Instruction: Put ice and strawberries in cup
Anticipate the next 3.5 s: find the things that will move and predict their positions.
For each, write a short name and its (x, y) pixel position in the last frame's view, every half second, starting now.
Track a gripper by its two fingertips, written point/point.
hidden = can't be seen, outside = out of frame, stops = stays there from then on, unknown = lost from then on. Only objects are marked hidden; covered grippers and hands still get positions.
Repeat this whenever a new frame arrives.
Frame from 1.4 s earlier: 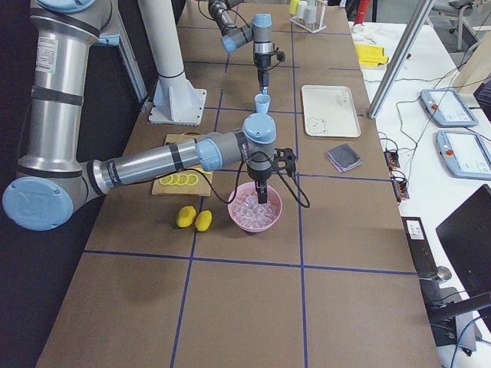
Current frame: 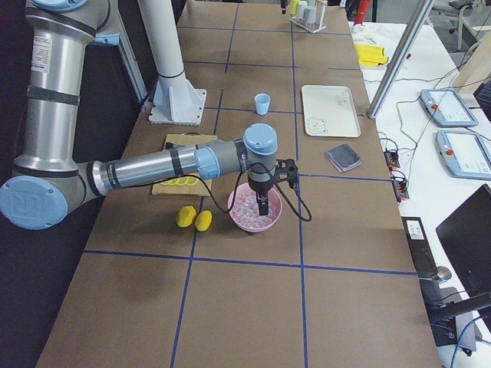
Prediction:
robot's left gripper: (285, 5)/(283, 12) outside outside outside outside outside stops
robot's right gripper: (260, 190)/(263, 213) (260, 207)/(264, 232) (257, 225)/(261, 251) (259, 226)/(264, 253) (260, 231)/(264, 258) (257, 231)/(261, 258) (254, 225)/(259, 252) (253, 232)/(256, 260)

